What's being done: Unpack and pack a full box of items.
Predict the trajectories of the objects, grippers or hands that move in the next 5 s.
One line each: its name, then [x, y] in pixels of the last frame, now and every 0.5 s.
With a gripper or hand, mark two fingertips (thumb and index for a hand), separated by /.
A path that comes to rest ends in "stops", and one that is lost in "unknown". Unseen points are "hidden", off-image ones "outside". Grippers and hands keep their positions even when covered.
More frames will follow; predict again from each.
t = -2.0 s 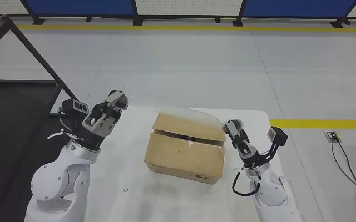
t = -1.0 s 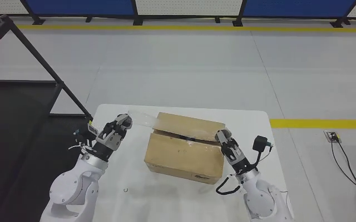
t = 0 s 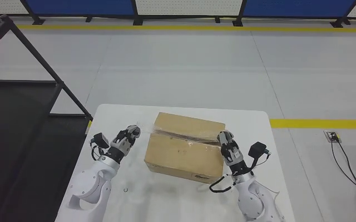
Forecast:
clear tape strip: [179, 133] [181, 133] [183, 134] [185, 135] stops
robot's left gripper: [136, 126]/[136, 125] [139, 127]/[139, 127] [142, 129]/[142, 129] [142, 129]/[142, 128] [143, 130]/[143, 130] [143, 131]/[142, 129] [140, 131]/[139, 126] [134, 114]/[133, 113] [147, 118]/[147, 118] [146, 119]/[146, 119] [151, 120]/[150, 120]
robot's right gripper: [220, 132]/[220, 132] [221, 132]/[221, 132] [222, 133]/[222, 133] [225, 133]/[225, 133] [225, 136]/[225, 136] [224, 136]/[224, 136] [225, 136]/[226, 136] [225, 137]/[225, 137] [224, 137]/[225, 137] [224, 137]/[224, 137] [224, 134]/[224, 134]

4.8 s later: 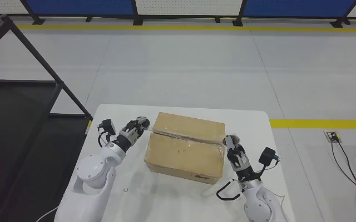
robot's left gripper: [146, 117]/[146, 117] [146, 121]/[146, 121] [147, 117]/[147, 116] [150, 124]/[150, 124] [152, 128]/[152, 128] [152, 129]/[152, 129] [152, 130]/[152, 130] [151, 125]/[151, 125] [158, 122]/[158, 122] [160, 126]/[160, 126] [160, 126]/[160, 126]
robot's right gripper: [226, 135]/[226, 135] [221, 136]/[221, 136] [223, 138]/[224, 138] [225, 136]/[225, 136] [226, 137]/[227, 136] [225, 139]/[231, 136] [224, 140]/[230, 137] [223, 140]/[229, 137] [223, 140]/[229, 137] [223, 140]/[229, 137] [224, 146]/[236, 140]

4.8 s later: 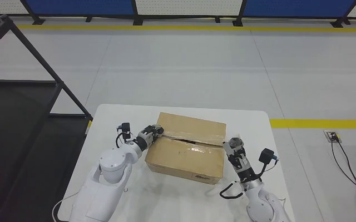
robot's left gripper: [160, 126]/[160, 126] [160, 127]/[160, 126] [161, 126]/[161, 125] [154, 116]/[154, 116] [126, 117]/[126, 116] [126, 118]/[126, 117] [120, 118]/[120, 118] [117, 120]/[117, 120] [118, 124]/[118, 124] [127, 128]/[127, 128] [136, 127]/[136, 126]
robot's right gripper: [223, 145]/[234, 139] [224, 147]/[237, 140] [244, 144]/[258, 140] [223, 139]/[237, 127] [217, 135]/[218, 135] [213, 142]/[213, 142] [201, 139]/[201, 139] [190, 139]/[190, 139] [179, 135]/[179, 135] [169, 134]/[169, 135] [191, 136]/[192, 136]

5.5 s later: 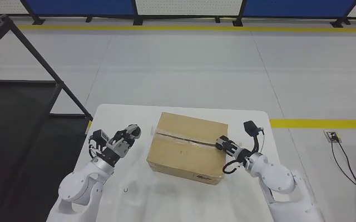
brown cardboard box: [189, 148] [188, 148] [188, 148] [187, 148] [187, 148] [187, 148] [187, 148] [186, 147] [182, 145] stops
clear tape strip: [190, 139] [190, 139] [189, 139] [189, 139] [189, 140] [189, 140] [189, 140] [187, 139] [182, 138] stops
robot's left gripper: [137, 125]/[137, 125] [139, 124]/[139, 124] [138, 125]/[138, 125] [130, 123]/[130, 123] [125, 125]/[125, 125] [120, 128]/[120, 128] [121, 129]/[121, 129] [109, 131]/[108, 131] [107, 133]/[107, 133] [108, 132]/[108, 131] [111, 130]/[110, 130]
robot's right gripper: [217, 139]/[217, 140] [229, 145]/[229, 145] [229, 139]/[230, 139] [214, 136]/[214, 136] [199, 135]/[199, 136] [178, 130]/[178, 130] [176, 131]/[176, 132] [159, 128]/[159, 128] [147, 129]/[147, 129] [144, 135]/[145, 135] [151, 135]/[152, 135]

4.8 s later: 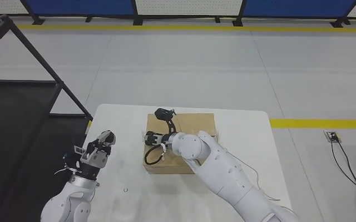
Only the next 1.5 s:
robot's left gripper: [110, 130]/[109, 130] [114, 128]/[114, 128] [117, 126]/[117, 126] [118, 125]/[118, 125]
robot's right gripper: [145, 137]/[145, 137] [161, 134]/[161, 135] [187, 133]/[187, 133] [215, 133]/[215, 133]

